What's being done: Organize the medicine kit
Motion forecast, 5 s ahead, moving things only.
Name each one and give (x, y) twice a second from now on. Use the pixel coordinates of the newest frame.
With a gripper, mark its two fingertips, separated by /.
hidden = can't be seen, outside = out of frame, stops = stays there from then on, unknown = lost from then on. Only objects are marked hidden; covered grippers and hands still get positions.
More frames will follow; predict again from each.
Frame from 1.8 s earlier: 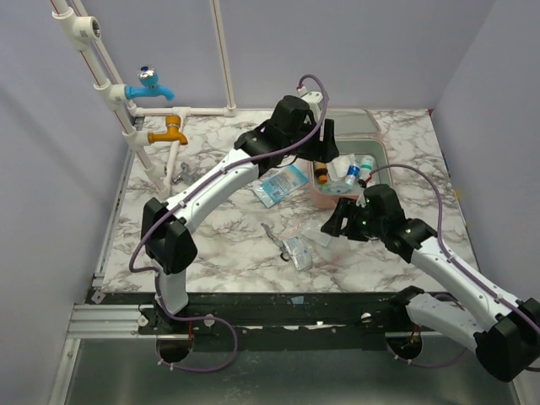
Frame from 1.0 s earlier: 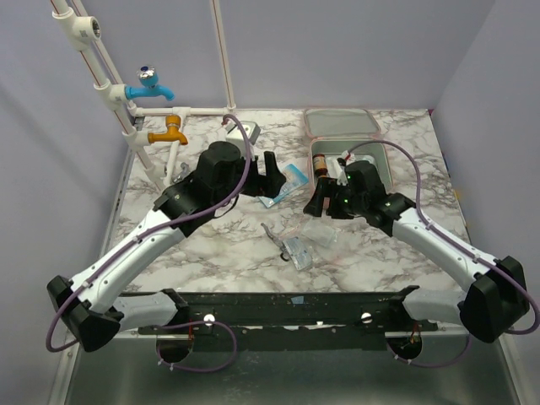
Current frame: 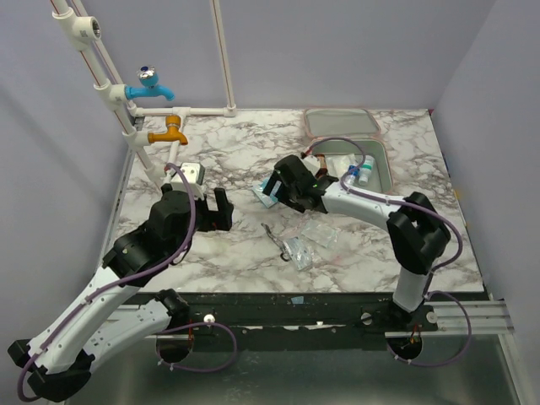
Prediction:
blue and white packet: (280, 185) (280, 185) (279, 185) (275, 185) (271, 183) (267, 177) (279, 164) (311, 170) (332, 171) (338, 169) (340, 162)
robot's right gripper: (265, 191)/(288, 203) (260, 176)/(282, 190) (266, 177)/(285, 189) (271, 180)/(284, 187) (274, 182)/(274, 182) (264, 185)/(264, 185) (279, 167)/(279, 167) (315, 160)/(315, 160) (338, 164)/(338, 164) (341, 164)/(341, 164) (345, 159)/(345, 159)

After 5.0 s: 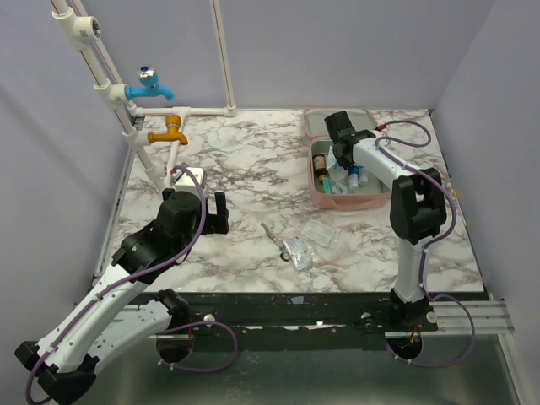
clear bag of white pads: (320, 233) (320, 233) (320, 233) (320, 233) (320, 233) (320, 233) (320, 233) (320, 232) (321, 232) (321, 228) (323, 210)
robot's right gripper: (345, 159)/(345, 159) (341, 159)/(346, 166) (345, 145)/(355, 158) (335, 161)/(356, 173) (313, 202)/(334, 207) (313, 231)/(333, 236) (320, 232)/(341, 237) (324, 231)/(337, 233) (329, 231)/(329, 231) (332, 229)/(332, 229) (336, 214)/(336, 214)

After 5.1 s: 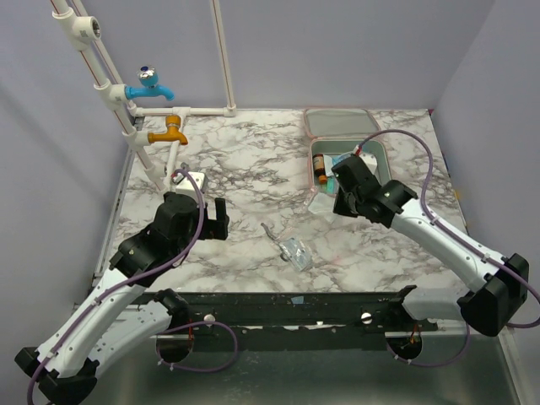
clear bag of white pads: (324, 205) (344, 182) (362, 165) (368, 173) (370, 179) (370, 182) (370, 182) hidden (370, 182) stops
robot's right gripper: (338, 206)/(338, 206) (357, 176)/(357, 176) (377, 173)/(377, 173) (382, 180)/(382, 180) (377, 186)/(380, 189) (380, 174)/(388, 182) (353, 174)/(366, 180) (311, 205)/(326, 205) (297, 235)/(312, 230) (291, 247)/(306, 241) (292, 252)/(302, 247)

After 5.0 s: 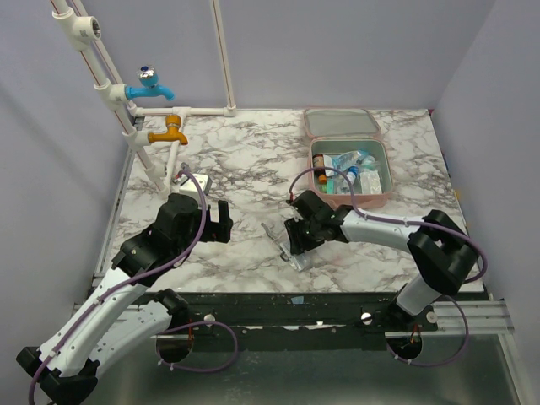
clear bag of wipe sachets: (296, 253) (295, 250) (299, 239) (307, 213) (319, 182) (332, 171) (326, 174) (325, 177) (326, 179) (326, 179) hidden
robot's right gripper: (292, 252)/(302, 247) (298, 248)/(298, 248) (302, 235)/(302, 235) (309, 209)/(309, 209) (325, 178)/(325, 178) (340, 169)/(340, 169) (329, 174)/(329, 174) (333, 182)/(333, 182) (332, 175)/(342, 177) (317, 166)/(333, 167) (291, 197)/(308, 193)

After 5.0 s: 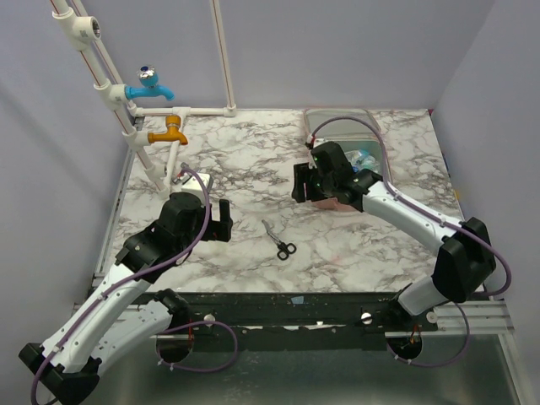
black-handled scissors: (279, 241) (279, 241) (279, 241) (279, 241) (277, 243) (275, 252) (278, 268) (277, 277) stops
robot's left gripper: (200, 216)/(231, 221) (198, 216)/(229, 221) (198, 217)/(229, 221) (198, 218)/(229, 221) (198, 218)/(229, 221) (200, 220)/(231, 222) (202, 222)/(233, 224) (201, 223)/(231, 225) stops
robot's right gripper: (293, 195)/(310, 192) (276, 231)/(292, 224) (271, 244)/(285, 236) (267, 236)/(279, 230) (266, 236)/(269, 234) (269, 239)/(269, 239) (274, 258)/(274, 258) (275, 268)/(275, 268) (277, 272)/(291, 269) (289, 289)/(306, 288) (281, 291)/(298, 293)

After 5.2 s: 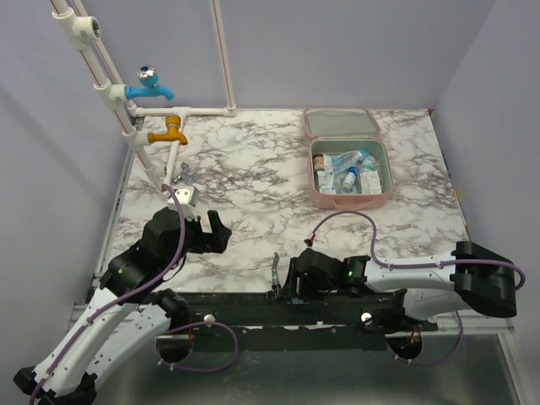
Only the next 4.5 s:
black-handled scissors: (276, 280) (276, 280) (274, 279) (270, 277) (269, 275) (267, 271) (268, 246) (266, 234) (263, 233) (262, 242)
robot's left gripper: (200, 227)/(230, 230) (198, 229)/(227, 233) (202, 231)/(230, 236) (201, 233)/(230, 237) (200, 234)/(230, 237) (202, 235)/(232, 238) (219, 226)/(248, 232) (218, 206)/(244, 210) (223, 211)/(244, 217) (233, 217)/(249, 224)
robot's right gripper: (281, 293)/(298, 295) (281, 293)/(296, 296) (280, 294)/(287, 296) (283, 293)/(283, 293) (282, 285)/(282, 285) (280, 278)/(280, 278) (282, 255)/(282, 255) (285, 234)/(285, 234) (281, 235)/(281, 235) (281, 240)/(281, 240)

